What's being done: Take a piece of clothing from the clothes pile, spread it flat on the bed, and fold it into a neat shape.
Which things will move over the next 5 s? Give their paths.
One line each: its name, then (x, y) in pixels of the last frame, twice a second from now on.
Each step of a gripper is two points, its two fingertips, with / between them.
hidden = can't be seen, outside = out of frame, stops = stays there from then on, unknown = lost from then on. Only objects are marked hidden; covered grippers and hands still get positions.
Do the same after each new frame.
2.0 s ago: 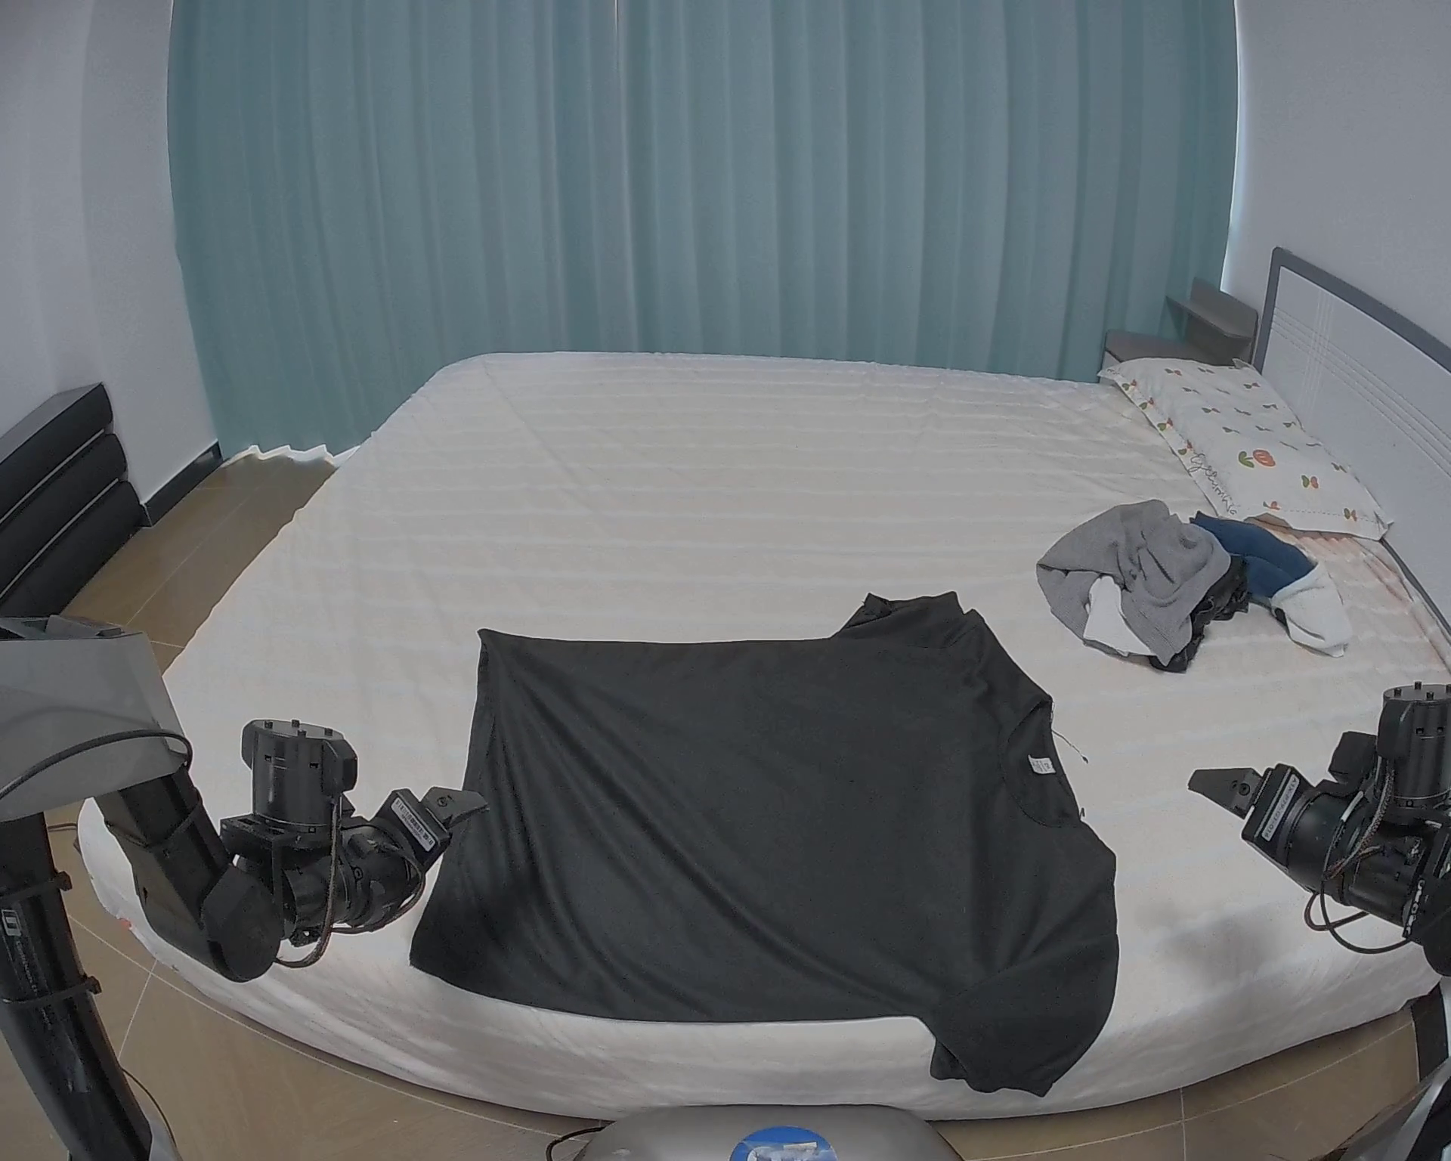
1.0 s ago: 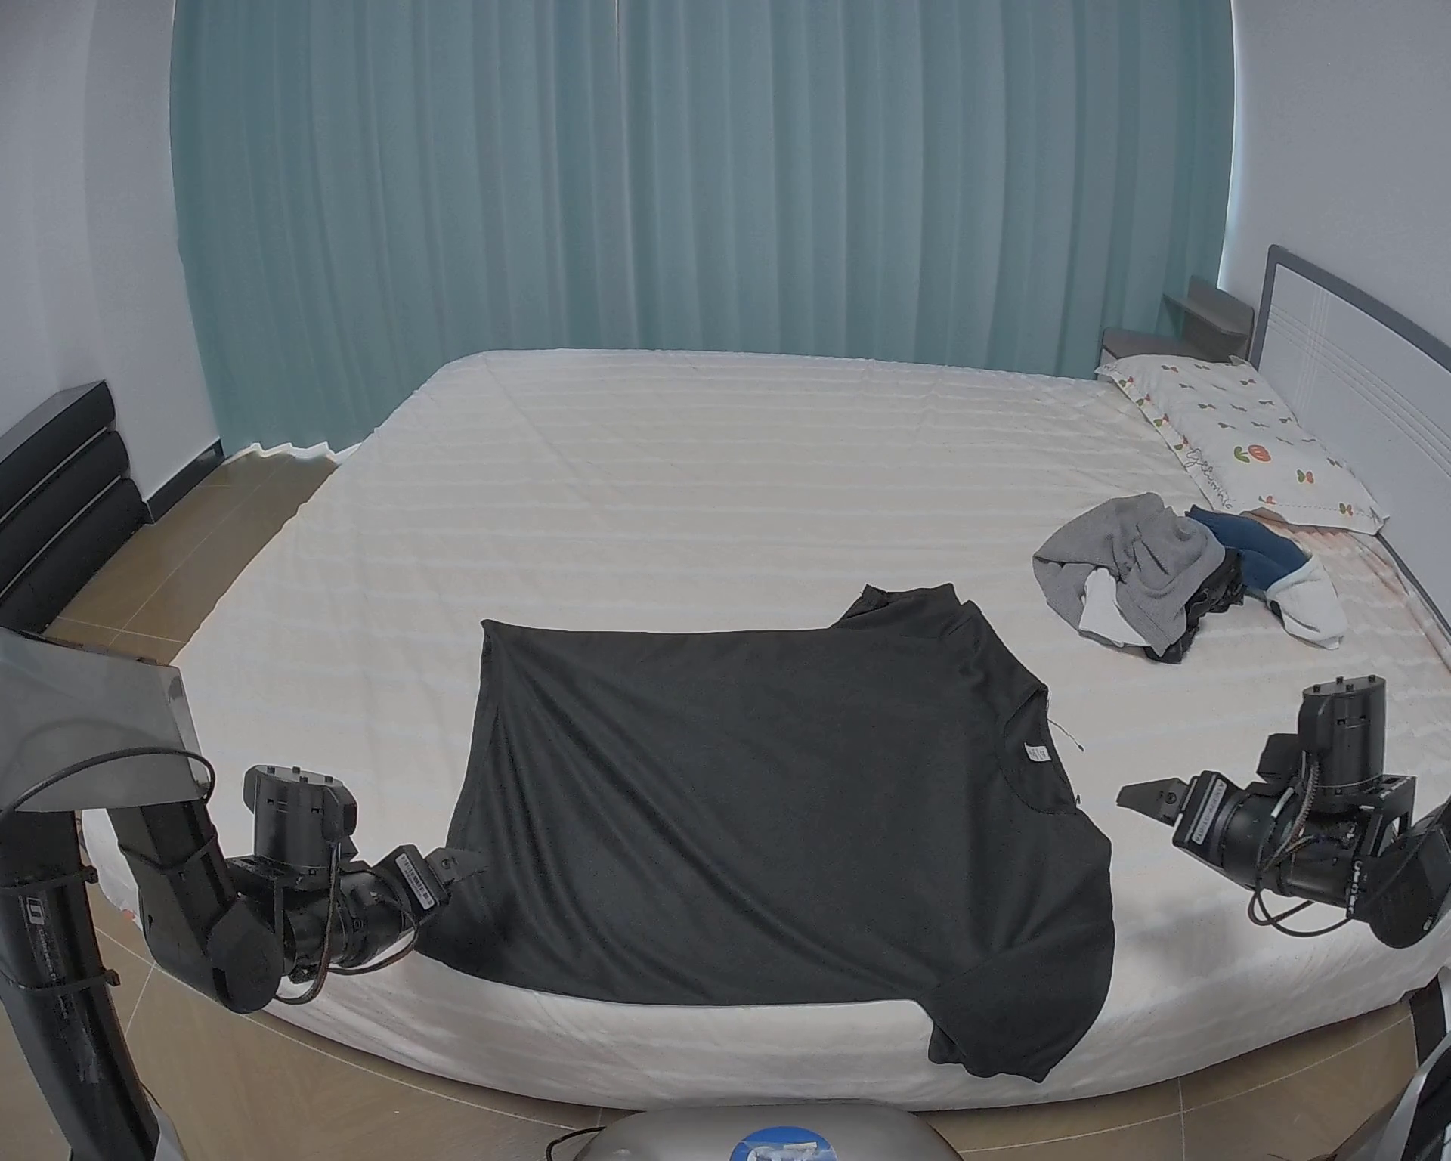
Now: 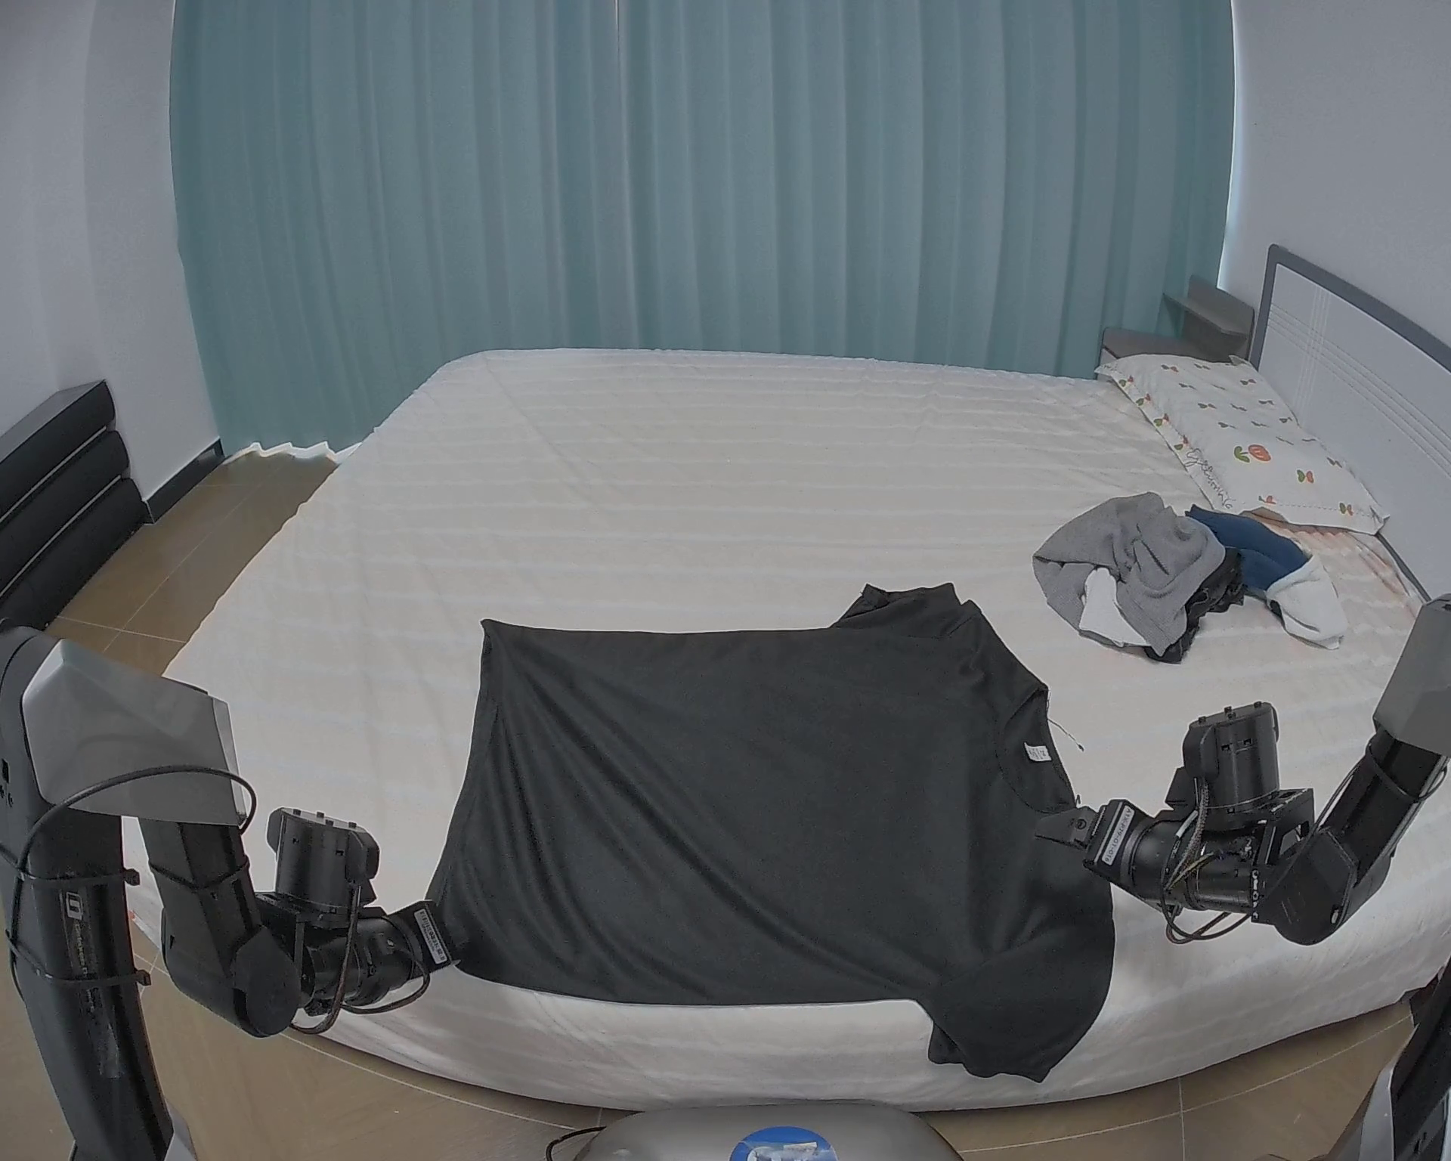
robot's left gripper: (432, 948)/(452, 940) (414, 973)/(420, 972) (396, 981)/(402, 980) (412, 965)/(417, 964) (402, 944)/(407, 943) (404, 913)/(408, 911) (401, 909)/(405, 907) (400, 909)/(404, 906) (400, 910)/(404, 907) (400, 909)/(404, 906) (387, 918)/(392, 916)
robot's right gripper: (1043, 818)/(1117, 865) (1048, 838)/(1123, 882) (1047, 861)/(1122, 902) (1053, 850)/(1123, 892) (1083, 836)/(1087, 838) (1054, 793)/(1109, 831) (1070, 850)/(1132, 881) (1029, 912)/(1094, 931) (1030, 922)/(1097, 940) (1068, 959)/(1072, 960) (1102, 959)/(1106, 960)

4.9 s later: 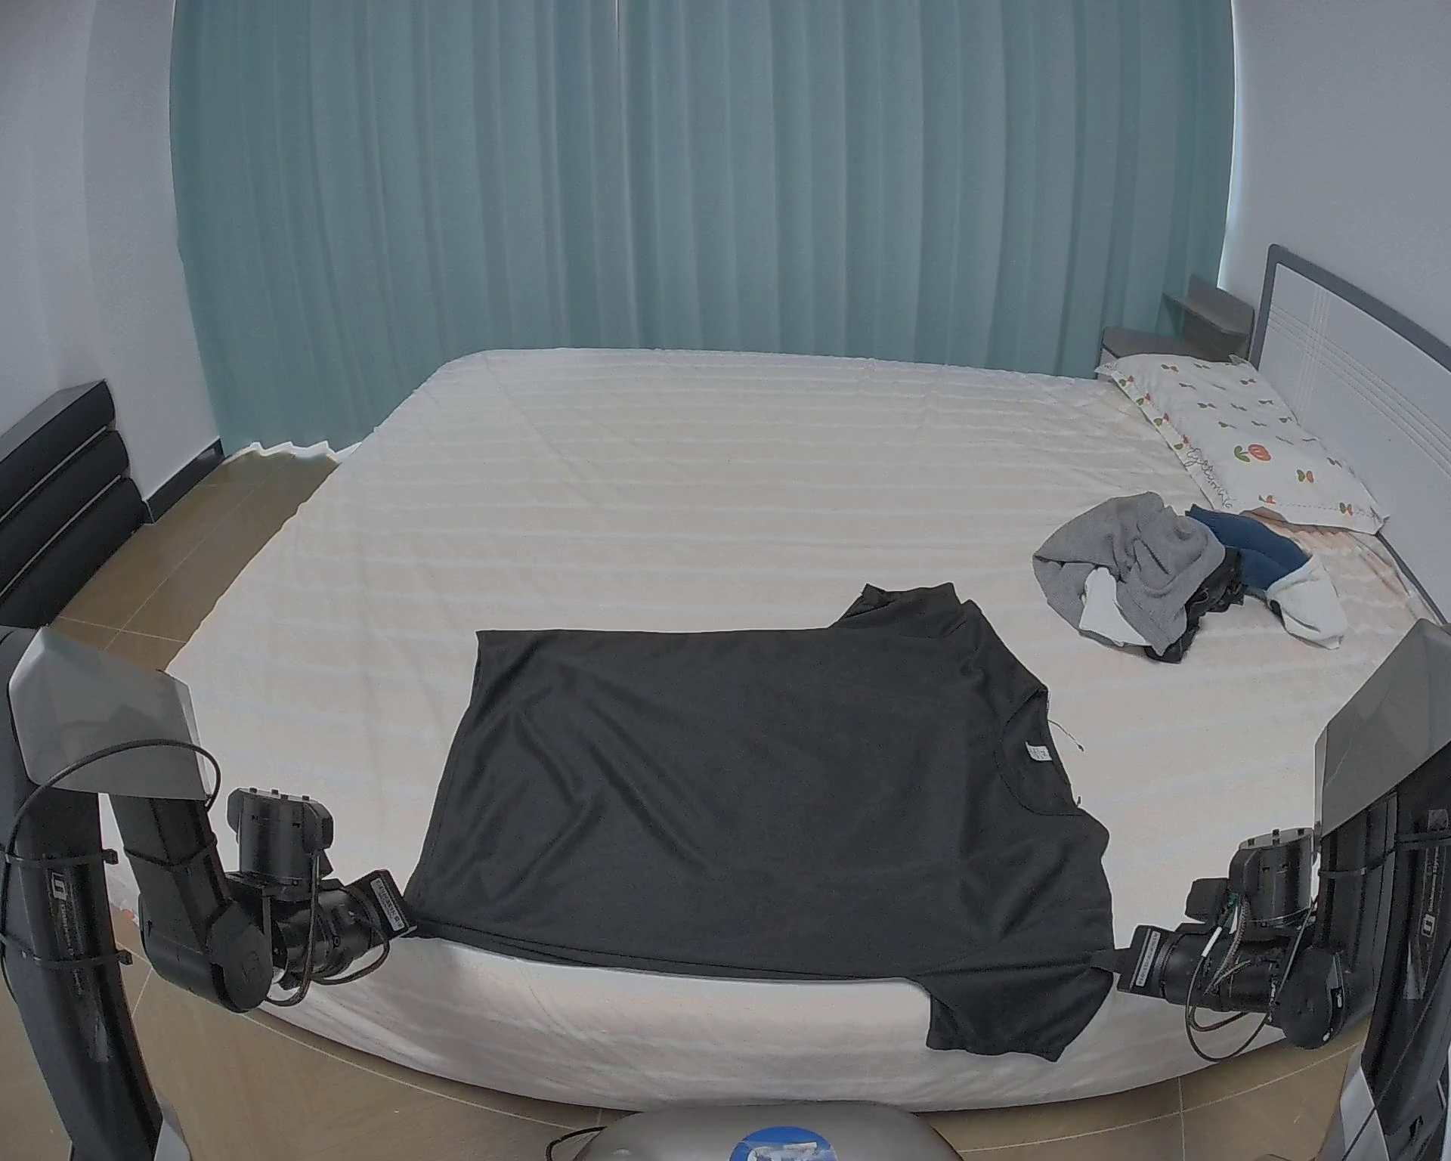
black t-shirt: (784, 807) (787, 821) (791, 846) (792, 872) (794, 877) (793, 825) (792, 815) stops
robot's left gripper: (391, 913)/(395, 910) (377, 926)/(382, 925) (367, 975)/(373, 975) (356, 1007)/(361, 1007) (353, 1007)/(358, 1008) (365, 880)/(370, 878) (366, 825)/(371, 823) (386, 807)/(391, 805) (411, 809)/(416, 806) (420, 805)/(424, 803) (396, 824)/(463, 778)
robot's right gripper: (1102, 949)/(1106, 950) (1110, 995)/(1114, 996) (1133, 1014)/(1137, 1015) (1148, 1033)/(1153, 1032) (1160, 1035)/(1164, 1034) (1157, 896)/(1161, 897) (1156, 880)/(1159, 881) (1136, 838)/(1140, 840) (1118, 834)/(1122, 835) (1108, 833)/(1112, 834) (1066, 803)/(1131, 832)

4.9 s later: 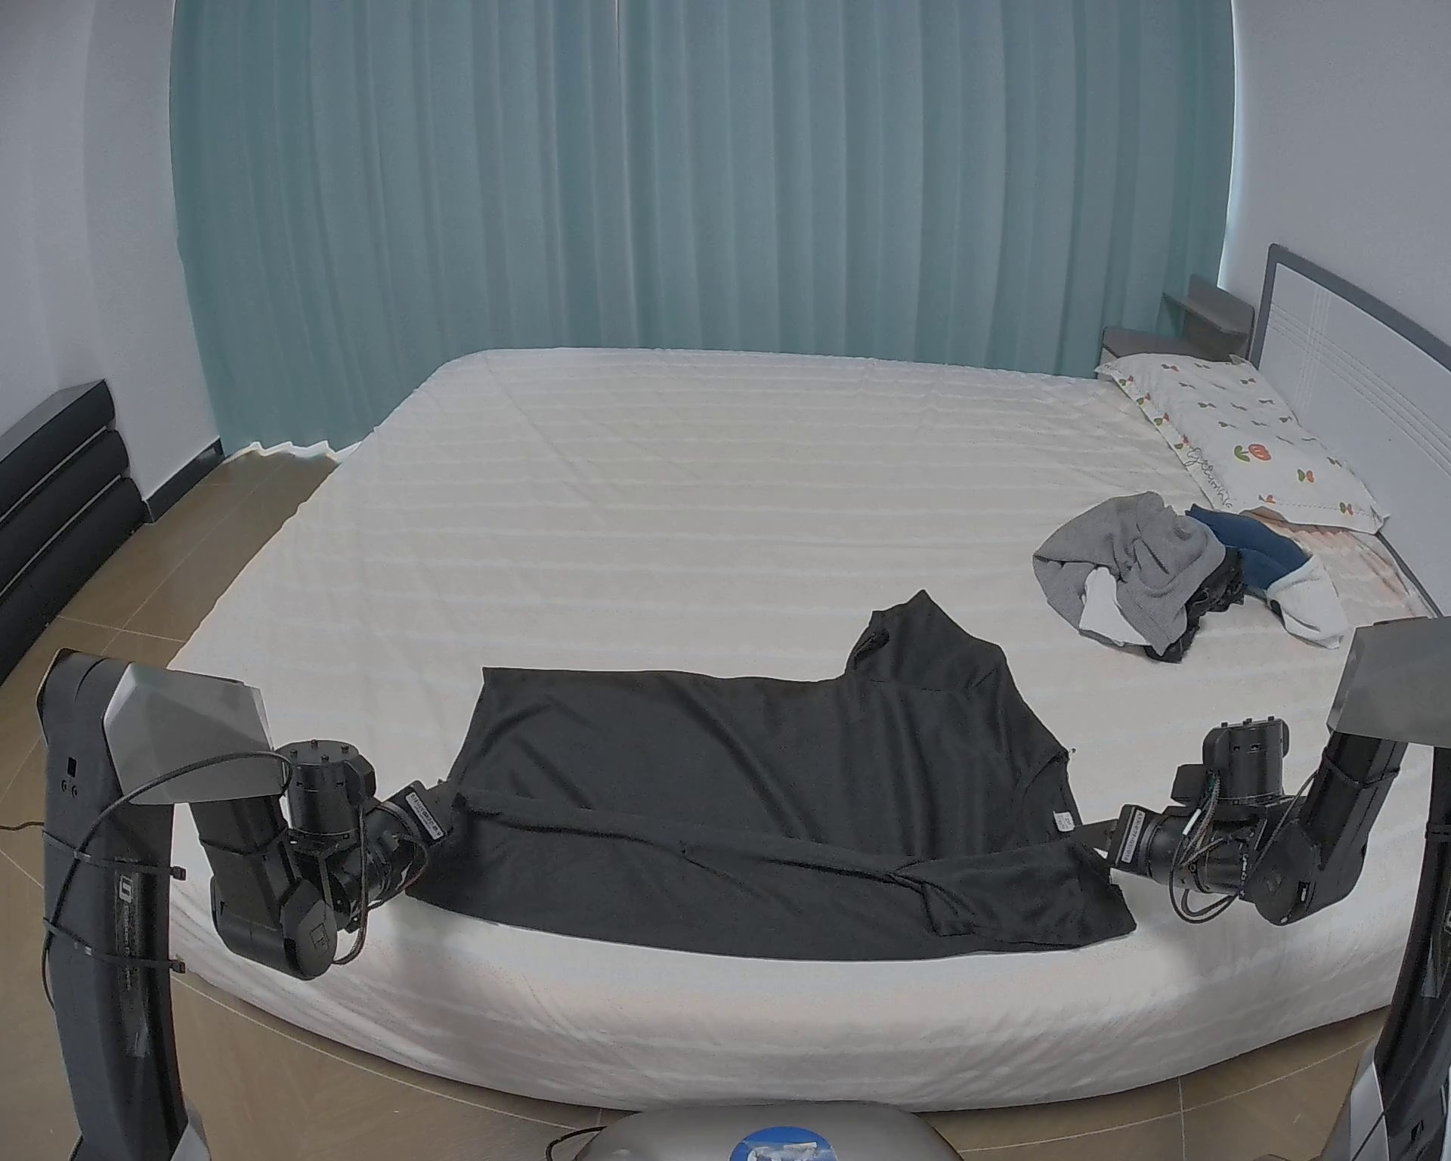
black t-shirt: (794, 810) (794, 810) (794, 810) (794, 810) (794, 810) (794, 810) (793, 820) (792, 870) stops
robot's left gripper: (401, 821)/(457, 785) (377, 811)/(432, 748) (380, 817)/(422, 745) (379, 820)/(421, 748) (380, 821)/(422, 749) (378, 821)/(421, 748) (369, 800)/(402, 720) (376, 793)/(412, 716) (403, 765)/(450, 693) (442, 724)/(507, 676) (463, 737)/(532, 699)
robot's right gripper: (1073, 818)/(1127, 838) (1065, 788)/(1127, 828) (1044, 833)/(1107, 870) (1033, 883)/(1078, 905) (1067, 901)/(1071, 903) (1057, 858)/(1120, 893) (1084, 821)/(1143, 866) (1081, 818)/(1140, 861) (1070, 821)/(1131, 864) stops

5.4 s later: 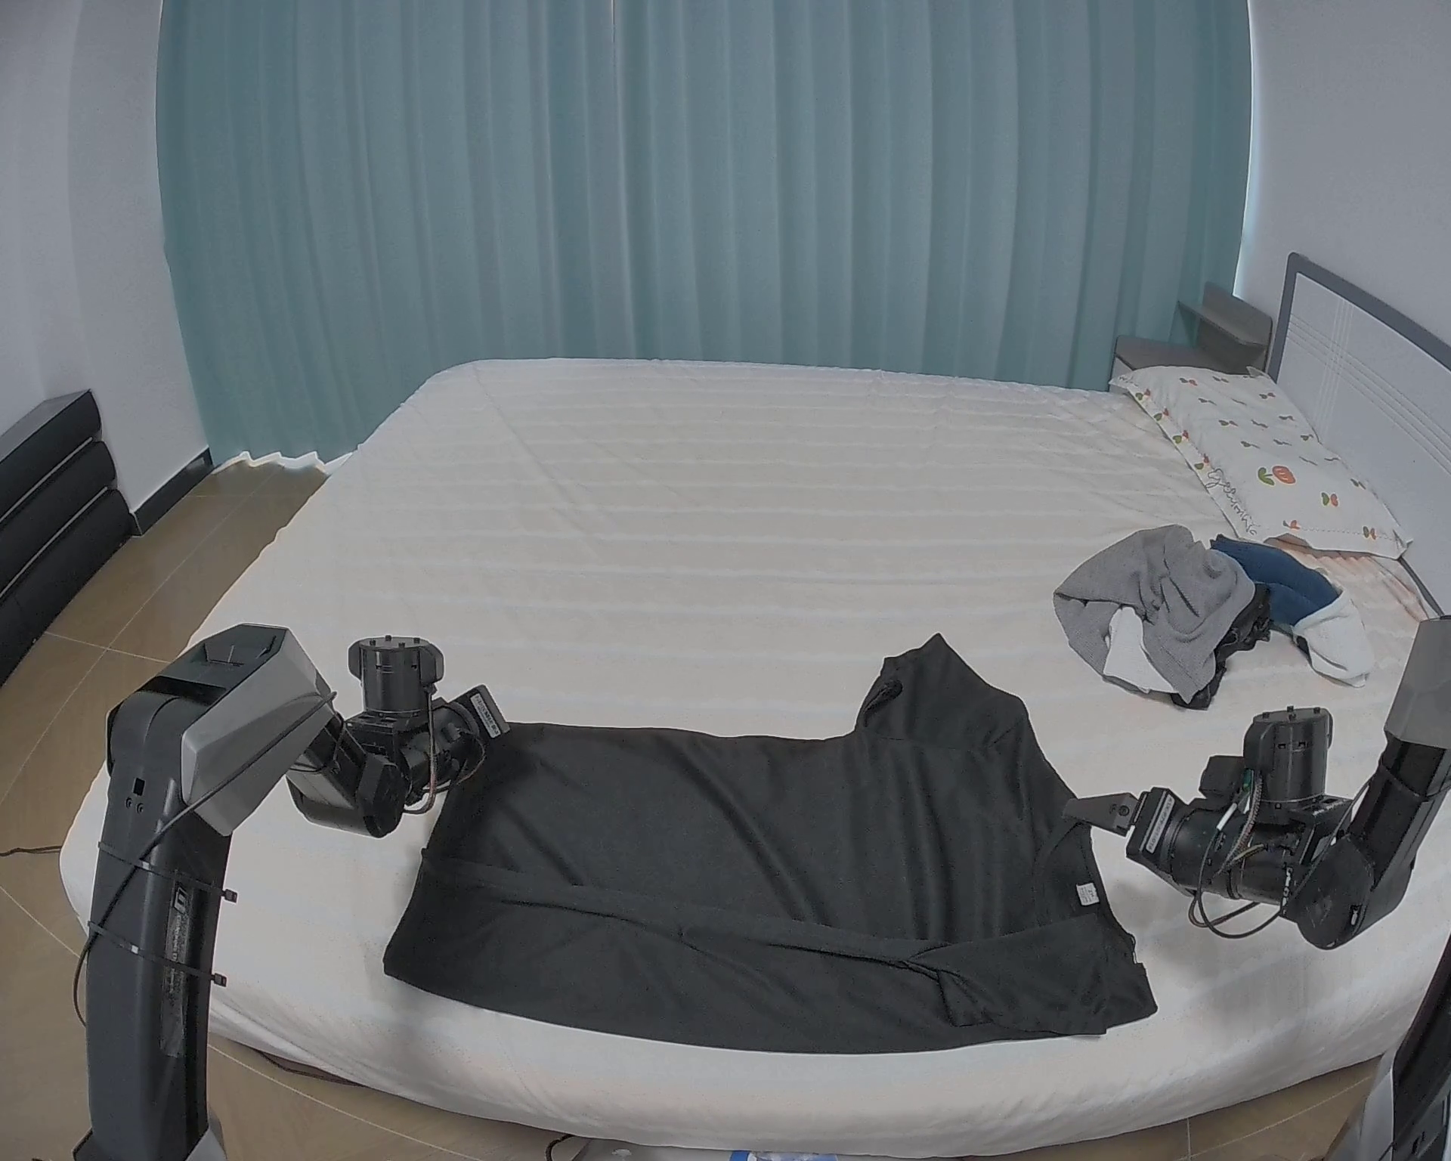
black t-shirt: (791, 880) (791, 878) (791, 878) (791, 878) (789, 875) (786, 871) (783, 867) (778, 876) (773, 889) (773, 917) (773, 923)
robot's left gripper: (485, 713)/(490, 710) (479, 714)/(483, 711) (473, 717)/(477, 714) (470, 719)/(474, 716) (467, 715)/(471, 712) (455, 700)/(459, 697) (456, 693)/(460, 690) (446, 706)/(450, 703) (427, 740)/(431, 738) (419, 813)/(424, 813) (389, 851)/(472, 850)
robot's right gripper: (1071, 792)/(1130, 836) (1027, 698)/(1089, 745) (983, 674)/(1047, 717) (978, 675)/(1036, 715) (1015, 687)/(1018, 690) (1044, 662)/(1048, 665) (1053, 648)/(1056, 651) (1065, 679)/(1068, 682) (1087, 742)/(1090, 745) (1074, 863)/(1077, 864) (1037, 887)/(1089, 902)

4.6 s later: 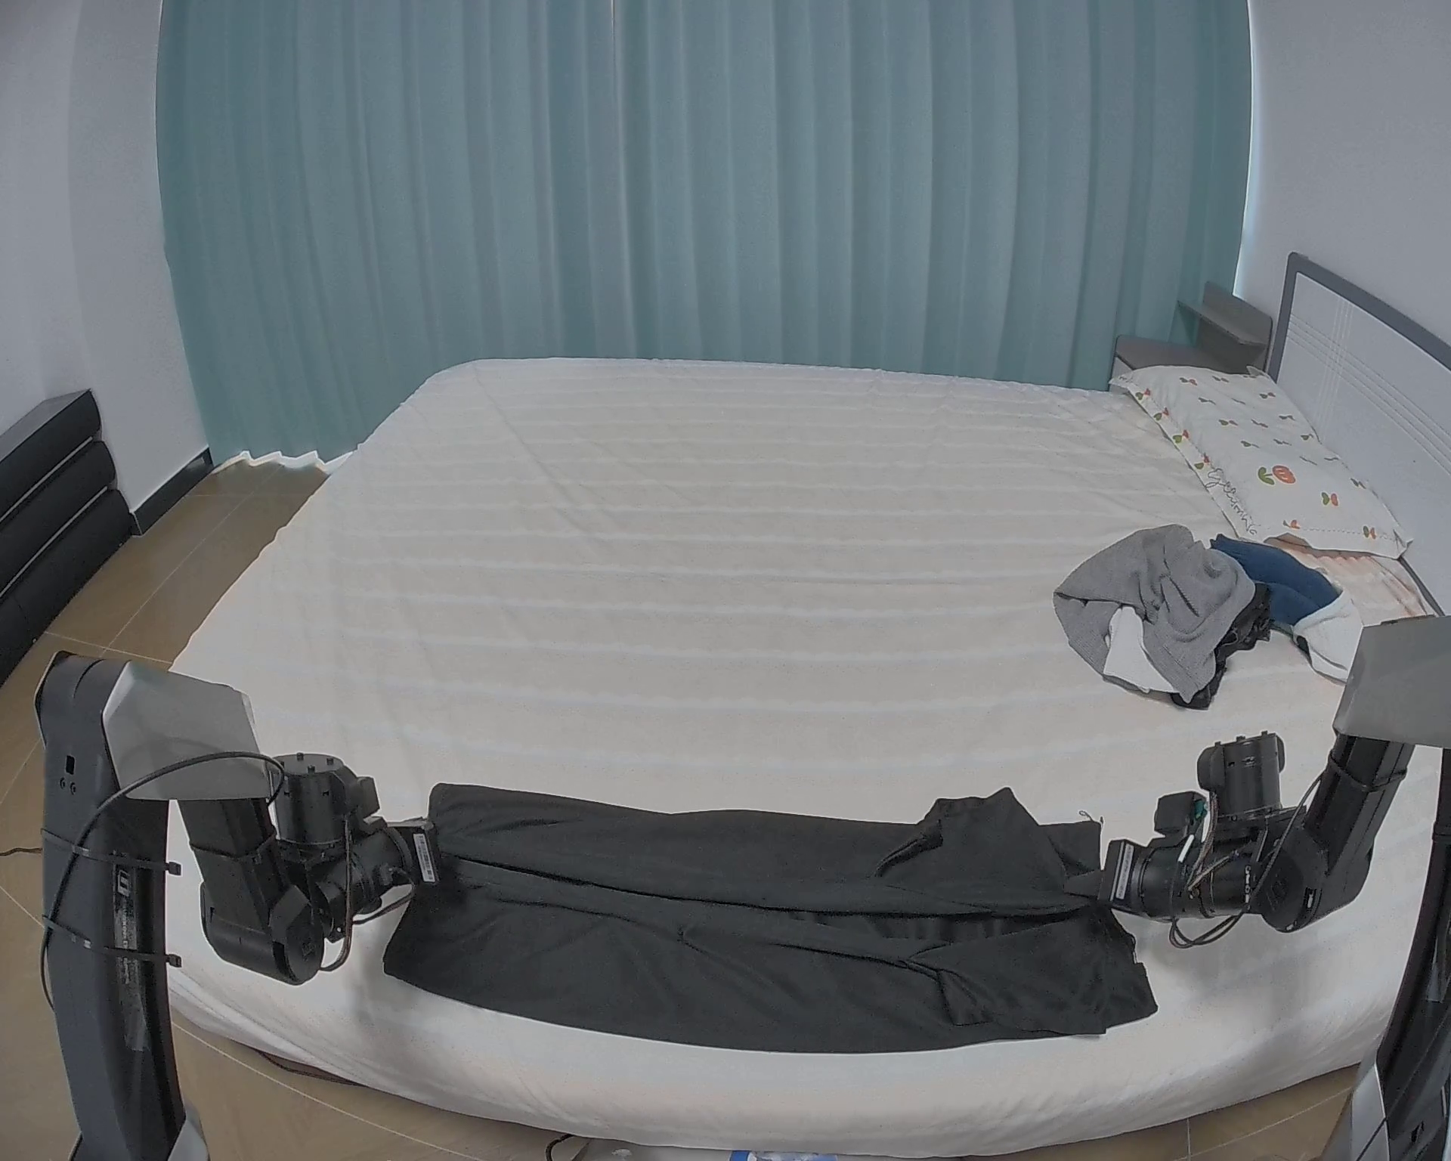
robot's left gripper: (425, 831)/(430, 831) (384, 850)/(468, 845) (355, 816)/(427, 786) (414, 789)/(479, 739) (438, 803)/(486, 770) (445, 789)/(448, 786) (444, 792)/(448, 789) (441, 797)/(445, 794) (422, 818)/(464, 781) (404, 813)/(459, 750) (403, 812)/(458, 749)
robot's right gripper: (1068, 883)/(1072, 884) (1034, 873)/(1098, 896) (1057, 822)/(1117, 865) (1059, 816)/(1113, 872) (1063, 809)/(1118, 866) (1058, 790)/(1112, 849) (1081, 811)/(1084, 814) (1087, 774)/(1090, 777) (1076, 760)/(1100, 788) (1040, 751)/(1099, 799) (996, 809)/(1065, 830)

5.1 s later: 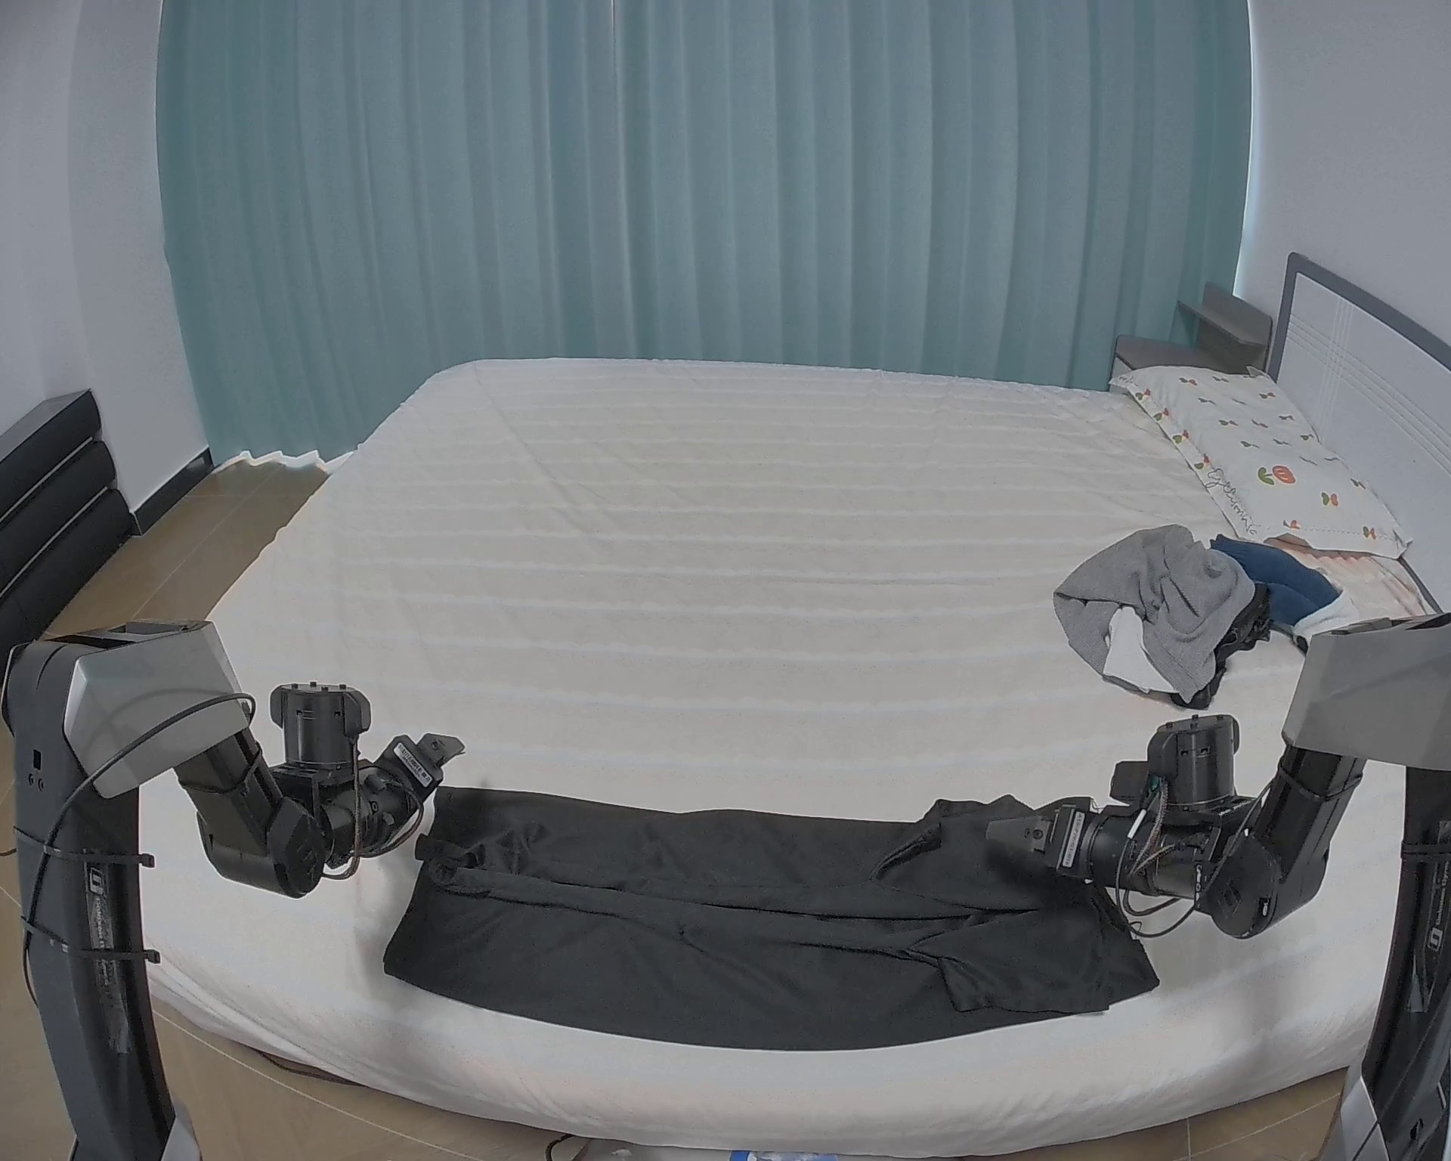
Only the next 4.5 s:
robot's left gripper: (403, 812)/(458, 749) (403, 813)/(458, 750) (404, 812)/(459, 749) (404, 812)/(459, 749) (403, 811)/(458, 748) (404, 810)/(458, 748) (403, 810)/(458, 747) (404, 811)/(458, 747) (386, 799)/(444, 734) (438, 883)/(512, 827)
robot's right gripper: (997, 829)/(1061, 845) (1059, 872)/(1063, 873) (1055, 881)/(1092, 884) (1009, 779)/(1074, 817) (893, 804)/(966, 848) (862, 774)/(937, 821) (878, 732)/(944, 794) (975, 776)/(1038, 837) (1034, 773)/(1092, 843) (1050, 813)/(1110, 881)

